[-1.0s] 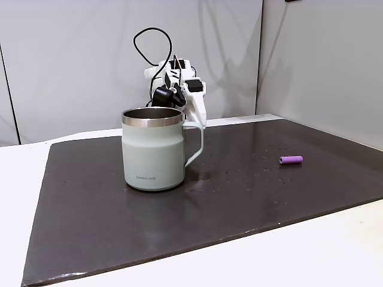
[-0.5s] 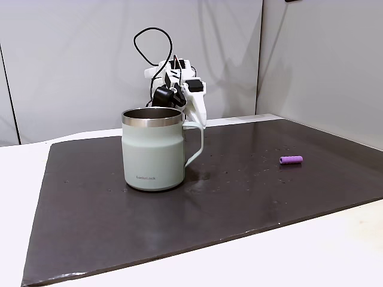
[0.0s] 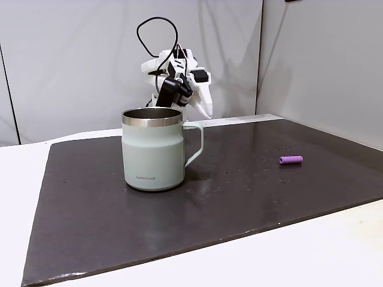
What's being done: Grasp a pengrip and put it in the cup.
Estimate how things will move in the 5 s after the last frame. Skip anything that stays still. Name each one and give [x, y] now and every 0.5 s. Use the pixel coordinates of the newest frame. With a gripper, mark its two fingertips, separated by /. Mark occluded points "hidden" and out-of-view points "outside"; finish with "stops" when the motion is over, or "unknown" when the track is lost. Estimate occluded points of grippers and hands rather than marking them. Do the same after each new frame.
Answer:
purple pen grip: [291, 160] [291, 160] [291, 160] [291, 160] [291, 160] [291, 160] [291, 160] [280, 139] [263, 104] [201, 79] [167, 77]
white robot gripper: [211, 118]/[208, 118] [226, 119]/[224, 118] [241, 120]/[239, 118] [257, 130]/[254, 127] [271, 150]/[267, 146] [281, 155]/[276, 151] [291, 161]/[285, 156] [284, 141]/[278, 138] [264, 106]/[261, 104] [203, 81]/[201, 80] [168, 79]/[168, 78]

